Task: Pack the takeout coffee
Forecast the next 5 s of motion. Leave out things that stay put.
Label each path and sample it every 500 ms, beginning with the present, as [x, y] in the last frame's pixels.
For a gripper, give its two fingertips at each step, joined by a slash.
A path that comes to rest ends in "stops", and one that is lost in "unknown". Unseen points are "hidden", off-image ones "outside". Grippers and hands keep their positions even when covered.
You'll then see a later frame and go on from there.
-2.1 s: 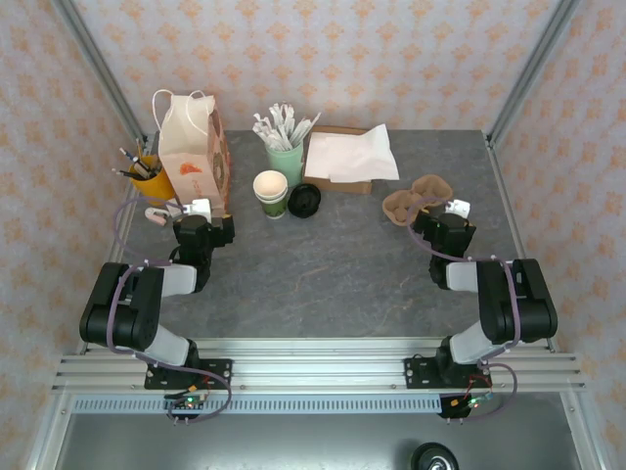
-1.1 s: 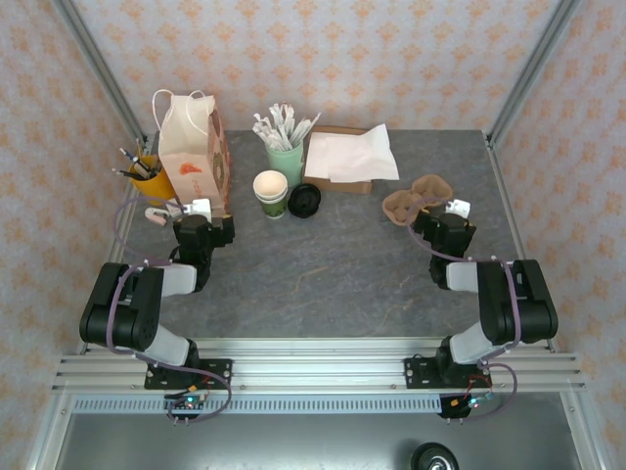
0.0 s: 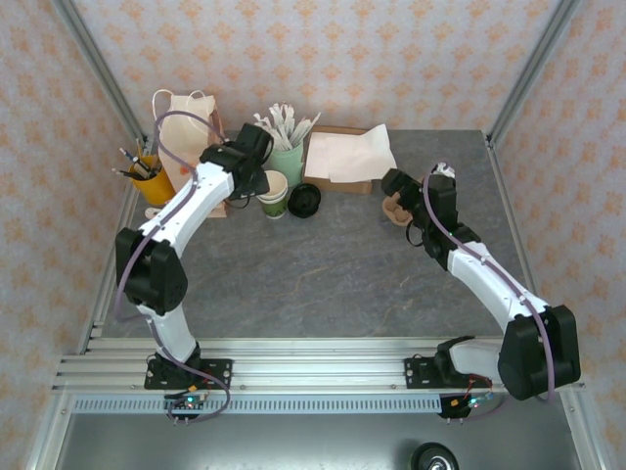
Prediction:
green paper cup: [271, 192] [272, 194] [272, 197] [263, 202] [266, 209] [266, 208] [264, 208] [266, 204] [268, 198] [271, 192] [273, 187]
green paper cup: [273, 198] [274, 200] [272, 203] [257, 207] [260, 214] [260, 214] [259, 213] [262, 210] [267, 205] [273, 200] [275, 195]
robot's left gripper: [240, 191]/[256, 187] [250, 193]/[259, 192] [255, 192]/[255, 192] [247, 181]/[247, 181] [256, 195]/[256, 195] [256, 196]/[256, 196] [256, 196]/[256, 196] [254, 196]/[255, 196] [226, 209]/[258, 212] [251, 213]/[281, 224] [264, 200]/[285, 206]
robot's right gripper: [392, 174]/[419, 191] [395, 181]/[422, 199] [397, 182]/[425, 200] [345, 186]/[367, 204] [290, 185]/[308, 195] [286, 205]/[299, 211] [282, 208]/[290, 212] [283, 207]/[284, 207] [287, 191]/[287, 191] stops

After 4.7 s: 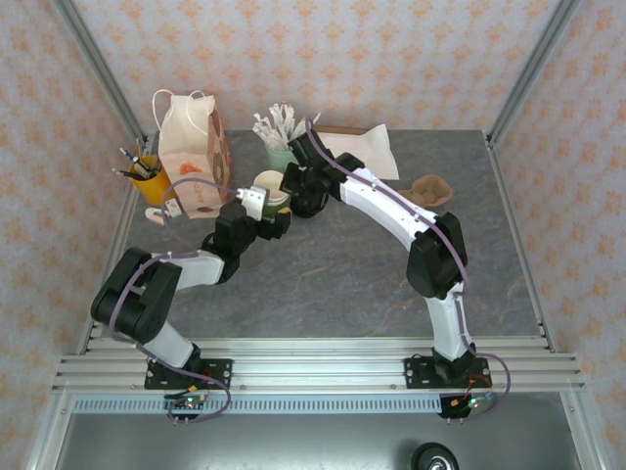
green paper cup: [272, 190] [273, 185] [276, 178] [289, 170] [299, 171] [300, 208] [302, 238] stops
green paper cup: [275, 198] [275, 193] [273, 189] [262, 186] [253, 183] [255, 180] [257, 178] [257, 179] [257, 180] [255, 182] [252, 184]
robot's left gripper: [256, 199]/[286, 209] [263, 199]/[285, 206] [258, 192]/[283, 199] [253, 195]/[278, 202] [245, 194]/[276, 197] [229, 206]/[261, 197] [235, 219]/[267, 209] [248, 223]/[281, 215] [243, 228]/[277, 219] stops
robot's right gripper: [289, 188]/[289, 188] [289, 187]/[289, 187] [292, 176]/[292, 176] [300, 156]/[300, 157] [333, 179]/[333, 179] [325, 235]/[325, 235] [311, 225]/[322, 227] [321, 183]/[336, 187] [315, 195]/[329, 195] [319, 195]/[326, 195] [323, 194]/[324, 194]

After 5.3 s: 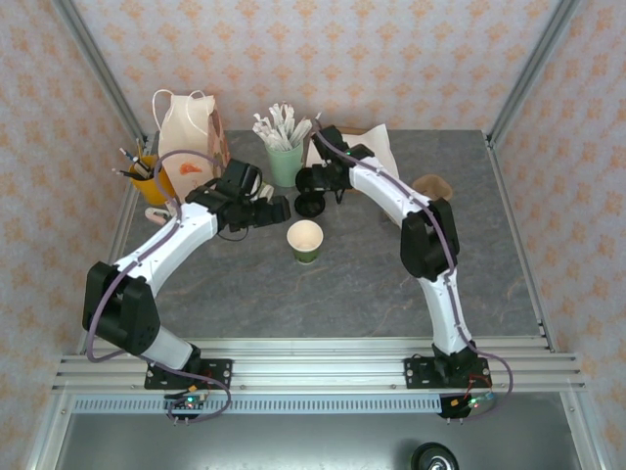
black cup lid: [309, 180] [300, 182] [278, 205] [278, 204] [283, 200] [283, 200] [278, 204] [273, 208] [270, 193] [270, 180] [281, 171]
black cup lid: [310, 204] [310, 204] [310, 204] [310, 205] [311, 205] [319, 207] [330, 210] [341, 213] stops
robot's left gripper: [251, 220]/[284, 213] [273, 191]/[298, 186] [270, 188]/[292, 185] [248, 216]/[267, 212] [256, 212]/[273, 207] [260, 205]/[277, 199] [270, 210]/[280, 207] [261, 213]/[261, 213] [252, 181]/[252, 181] [255, 181]/[255, 181] [255, 181]/[261, 180]
robot's right gripper: [324, 184]/[324, 184] [316, 185]/[316, 185] [316, 190]/[319, 190] [316, 191]/[345, 196] [324, 187]/[358, 194] [324, 185]/[358, 193] [324, 186]/[357, 193] [311, 191]/[341, 199] [280, 184]/[300, 189] [277, 178]/[288, 180] [282, 182]/[285, 182]

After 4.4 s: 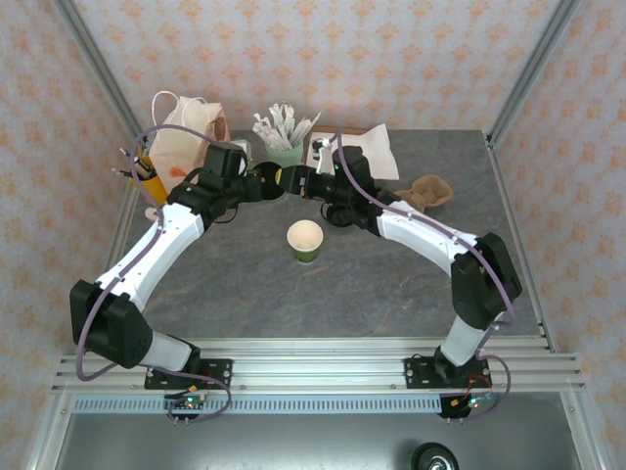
black cup lid: [268, 181] [279, 172] [291, 163] [282, 175] [271, 190] [267, 196] [268, 197] [268, 198] [255, 188] [281, 208] [302, 227]
robot's left gripper: [255, 181]/[255, 181] [257, 181]/[257, 181] [205, 170]/[238, 163] [240, 177]/[261, 159] [240, 183]/[258, 180] [248, 188]/[258, 189] [252, 192]/[258, 193] [254, 193]/[255, 193] [238, 182]/[238, 182] [264, 204]/[264, 204] [287, 227]/[288, 227]
robot's right gripper: [277, 176]/[289, 178] [280, 181]/[283, 182] [306, 157]/[309, 155] [282, 171]/[283, 170] [275, 185]/[276, 185] [270, 196]/[270, 195] [269, 197]/[269, 196] [269, 196]/[269, 196] [270, 207]/[281, 171] [337, 196]/[370, 199] [334, 221]/[353, 236]

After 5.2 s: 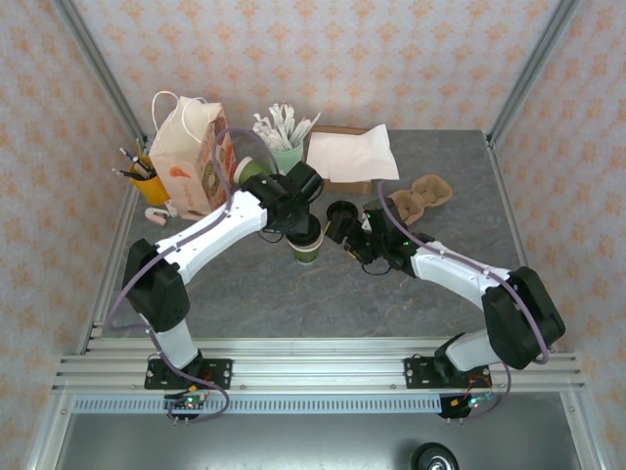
robot's right gripper: [328, 232]/[345, 246] [323, 232]/[337, 243] [321, 235]/[332, 244] [321, 233]/[326, 236] [323, 234]/[325, 235] [326, 233]/[328, 235] [322, 227]/[327, 230] [323, 228]/[333, 233] [326, 225]/[342, 235] [321, 229]/[332, 236] [335, 232]/[343, 239]

